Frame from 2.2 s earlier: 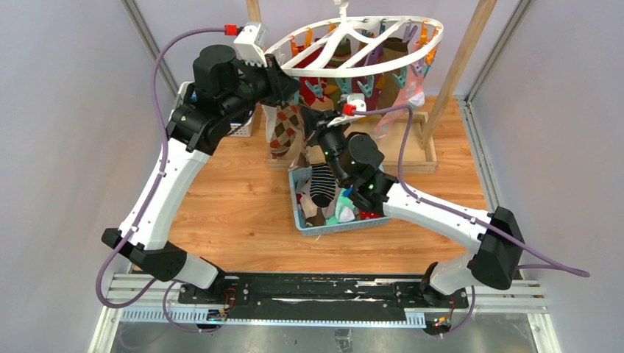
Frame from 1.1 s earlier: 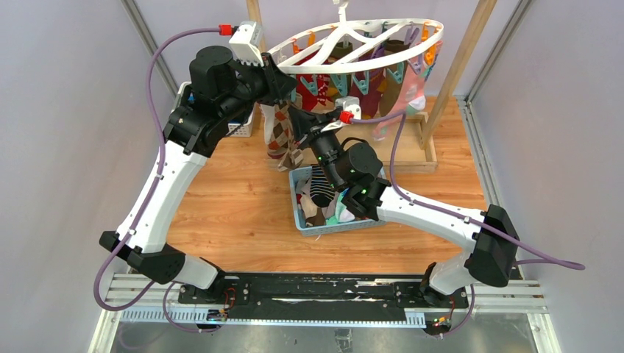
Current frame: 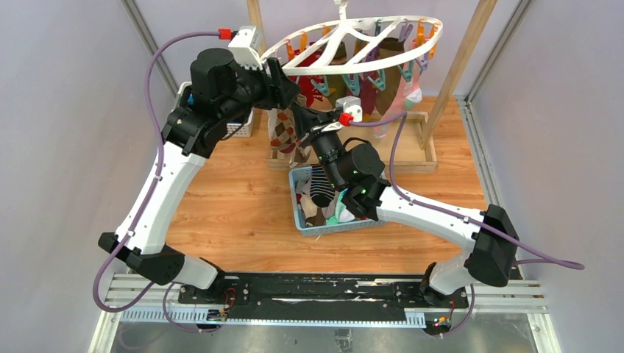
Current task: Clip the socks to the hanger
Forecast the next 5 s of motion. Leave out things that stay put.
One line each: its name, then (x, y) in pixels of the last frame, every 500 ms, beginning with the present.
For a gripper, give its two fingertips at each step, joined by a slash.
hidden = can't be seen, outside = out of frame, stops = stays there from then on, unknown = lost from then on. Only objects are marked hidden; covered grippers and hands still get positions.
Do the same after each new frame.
brown striped sock: (298, 135) (311, 127) (318, 125) (319, 126) (323, 126) (324, 126) (324, 126) (324, 126) (323, 126) (312, 124) (302, 123)
robot's left gripper: (281, 85)/(299, 87) (275, 84)/(295, 86) (279, 90)/(295, 95) (282, 97)/(296, 101) (281, 110)/(295, 115) (279, 109)/(293, 115) (278, 107)/(292, 112) (277, 105)/(292, 110) (274, 103)/(292, 110) (284, 91)/(303, 97) (299, 82)/(316, 85)
robot's right gripper: (292, 103)/(293, 103) (297, 125)/(318, 117) (337, 122)/(353, 113) (326, 112)/(338, 100) (338, 120)/(350, 108) (350, 101)/(356, 91) (348, 92)/(348, 79) (339, 92)/(339, 88) (328, 96)/(329, 94) (305, 93)/(307, 92) (301, 91)/(303, 89)

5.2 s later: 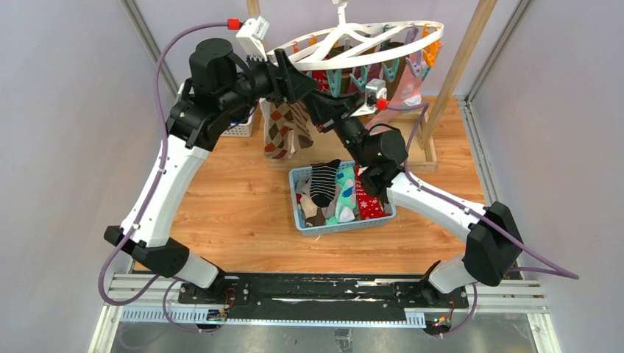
red Christmas sock: (369, 191) (369, 191) (369, 191) (369, 191) (369, 191) (369, 191) (366, 187) (362, 181) (352, 179) (339, 195) (331, 206)
brown striped sock: hidden hidden hidden hidden hidden hidden hidden (349, 151) (339, 160) (322, 186) (310, 205)
robot's left gripper: (301, 80)/(317, 82) (302, 77)/(311, 78) (300, 79)/(304, 79) (298, 78)/(301, 79) stops
robot's right gripper: (300, 90)/(303, 89) (298, 90)/(300, 88) (303, 137)/(320, 125) (342, 167)/(361, 164) (355, 160)/(368, 159) (355, 165)/(367, 164) (360, 168)/(363, 168) (360, 144)/(361, 144) (343, 146)/(343, 146) (316, 192)/(317, 191) (315, 191)/(323, 184)

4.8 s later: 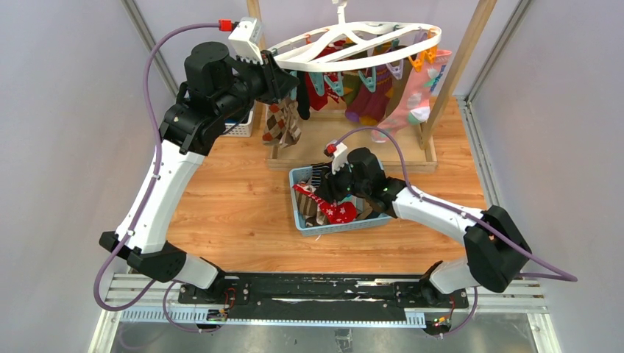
red Christmas sock: (331, 206) (331, 205) (332, 205) (331, 204) (329, 203) (316, 187) (303, 168) (290, 150) (293, 147) (298, 147) (300, 148)
robot's right gripper: (315, 192)/(322, 186) (300, 193)/(312, 178) (297, 194)/(302, 182) (297, 184)/(298, 183) (294, 177)/(295, 177) (312, 152)/(312, 152) (313, 123)/(313, 123) (289, 111)/(289, 110) (293, 109)/(293, 109) (294, 109)/(295, 108) (299, 115)/(299, 115)

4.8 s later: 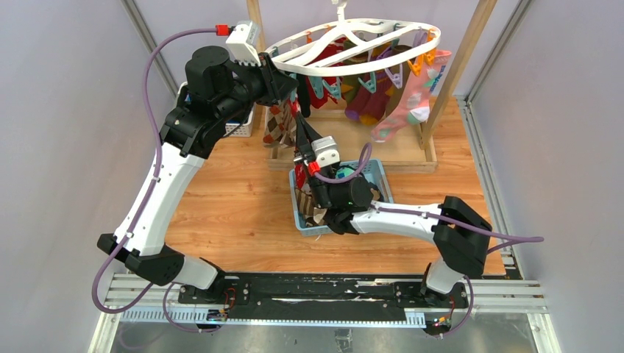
red Christmas sock: (298, 147) (303, 150) (299, 148) (297, 147) (298, 146) (298, 145) (298, 143) (302, 135) (306, 126) stops
robot's left gripper: (292, 80)/(295, 80) (291, 80)/(295, 80) (291, 79)/(294, 80) (291, 79)/(294, 80) (290, 79)/(294, 80) (290, 79)/(294, 79) (290, 79)/(294, 79) (279, 80)/(297, 81) (276, 80)/(294, 81) (279, 81)/(293, 83) (282, 87)/(295, 89)
robot's right gripper: (295, 111)/(296, 111) (298, 114)/(299, 114) (293, 112)/(293, 112) (293, 110)/(293, 110) (298, 112)/(299, 112) (297, 109)/(297, 108) (296, 103)/(297, 103) (296, 101)/(297, 100) (298, 113)/(310, 109) (325, 111)/(341, 105) (317, 103)/(333, 94)

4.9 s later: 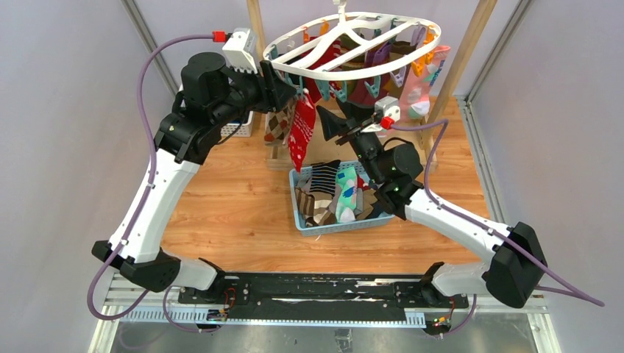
red Christmas sock: (301, 130) (303, 126) (302, 125) (299, 125) (297, 124) (294, 124) (292, 124) stops
brown striped sock: (314, 207) (314, 207) (314, 207) (314, 207) (314, 207) (314, 207) (314, 207) (314, 207) (314, 207) (314, 204) (324, 198)
robot's left gripper: (282, 87)/(296, 89) (283, 87)/(294, 89) (283, 89)/(294, 91) (287, 89)/(303, 92) (296, 84)/(311, 86) (300, 77)/(312, 79) (306, 76)/(310, 77) (301, 74)/(305, 74) stops
robot's right gripper: (318, 105)/(335, 97) (315, 100)/(324, 95) (323, 93)/(327, 90) (314, 92)/(316, 91) (302, 91)/(304, 90) (300, 92)/(302, 90) (294, 97)/(305, 90) (315, 137)/(332, 126) (303, 190)/(319, 176) (308, 193)/(312, 188) (328, 179)/(329, 179)

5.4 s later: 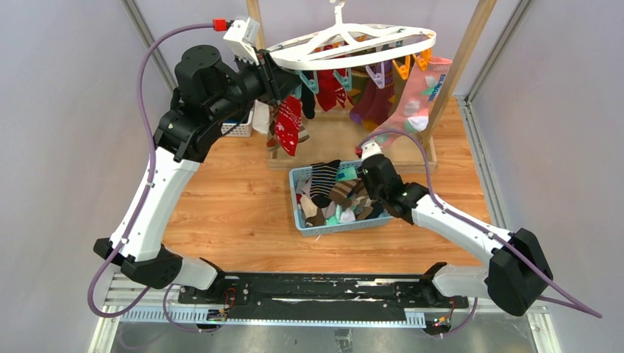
brown striped sock: (347, 193) (348, 196) (348, 198) (346, 200) (343, 197) (338, 183) (326, 162) (312, 145) (308, 149) (302, 151) (293, 155)
robot's right gripper: (370, 182)/(377, 180) (351, 187)/(360, 171) (352, 192)/(353, 177) (344, 202)/(343, 189) (341, 197)/(341, 196) (333, 167)/(333, 166) (324, 129)/(325, 129) (318, 115)/(318, 114) (305, 110)/(305, 109) (295, 110)/(295, 110) (291, 109)/(291, 109)

